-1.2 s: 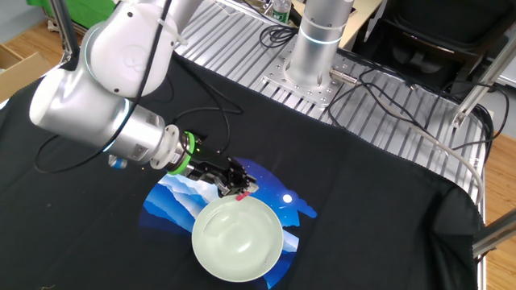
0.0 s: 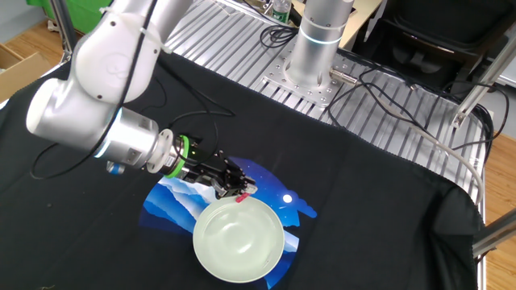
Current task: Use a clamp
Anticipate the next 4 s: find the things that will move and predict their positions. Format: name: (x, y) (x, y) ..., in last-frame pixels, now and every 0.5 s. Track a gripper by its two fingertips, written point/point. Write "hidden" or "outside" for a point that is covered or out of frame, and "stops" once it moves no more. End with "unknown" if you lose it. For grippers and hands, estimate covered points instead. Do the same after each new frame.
gripper: (256, 188)/(256, 185) (257, 189)/(256, 186) (255, 190)/(254, 187) (258, 191)/(256, 184) (259, 195)/(255, 179) (263, 186)/(256, 167) (261, 168)/(253, 157) (236, 149)/(236, 149) (217, 145)/(217, 145)

